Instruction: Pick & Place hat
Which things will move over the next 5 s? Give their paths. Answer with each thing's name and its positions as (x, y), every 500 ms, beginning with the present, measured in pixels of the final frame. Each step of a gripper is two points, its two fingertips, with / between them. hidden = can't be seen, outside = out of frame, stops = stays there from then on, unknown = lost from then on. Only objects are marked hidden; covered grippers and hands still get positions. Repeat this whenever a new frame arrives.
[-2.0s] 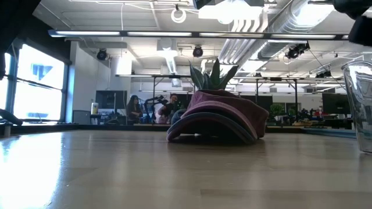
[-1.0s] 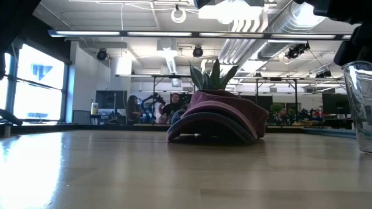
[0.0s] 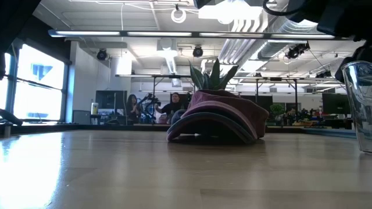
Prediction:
robot's left gripper: outside outside outside outside outside outside (353, 33)/(353, 33) outside outside outside outside

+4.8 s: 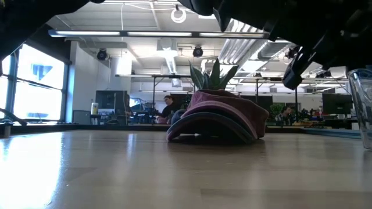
clear plastic bin: (364, 108) (365, 108) (362, 109) (355, 110) (349, 109) (358, 104) (363, 109) (355, 111) (358, 111) (360, 112) (362, 112)
blue cap: hidden hidden hidden (368, 62) (364, 71) (369, 59) hidden (366, 88) hidden hidden hidden
robot's left gripper: outside outside outside outside (322, 82)/(322, 82) (348, 86)/(348, 86) (350, 110)/(350, 110) outside outside outside outside
robot's right gripper: outside outside outside outside outside outside outside outside outside outside (335, 9)/(332, 31)

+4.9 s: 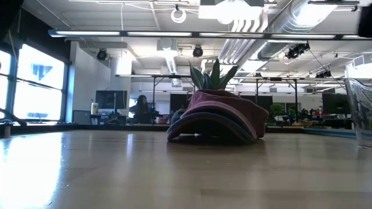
maroon baseball cap: (221, 113) (221, 113) (221, 113) (220, 112) (213, 112) (212, 111) (212, 111) (216, 94) (233, 56) (250, 26) (253, 4)
dark gray baseball cap: (216, 122) (216, 122) (216, 122) (215, 122) (208, 122) (206, 122) (206, 122) (204, 123) stops
robot's left gripper: outside (208, 19)/(208, 19) outside (230, 5)/(230, 5) (177, 21)/(177, 21) (161, 18)/(161, 18) (160, 17)/(160, 17) (162, 19)/(162, 19) (177, 2)/(177, 2) (178, 55)/(177, 31) (199, 54)/(197, 22)
robot's right gripper: outside/(365, 23) (289, 58)/(289, 69) (245, 82)/(244, 90) (234, 100)/(233, 104) (223, 86)/(223, 86) (224, 70)/(225, 72) (224, 103)/(225, 104) (221, 72)/(221, 75) (230, 2)/(229, 5) outside outside

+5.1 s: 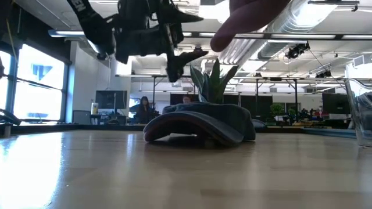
maroon baseball cap: (253, 2) (252, 2) (242, 3) (254, 2) (269, 2) (263, 2) (251, 1) (242, 2) (239, 2) (236, 2) (235, 2)
robot's left gripper: (207, 44)/(202, 11) (228, 23)/outside (230, 9)/outside outside outside outside outside outside outside outside outside

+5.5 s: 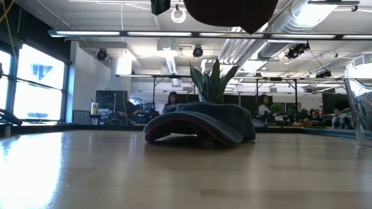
maroon baseball cap: (231, 5) (247, 3) (259, 1) hidden hidden hidden (254, 2) (253, 2) (241, 3) (221, 3) (215, 3)
robot's left gripper: outside outside outside outside outside outside outside (175, 22)/(176, 6) outside outside outside

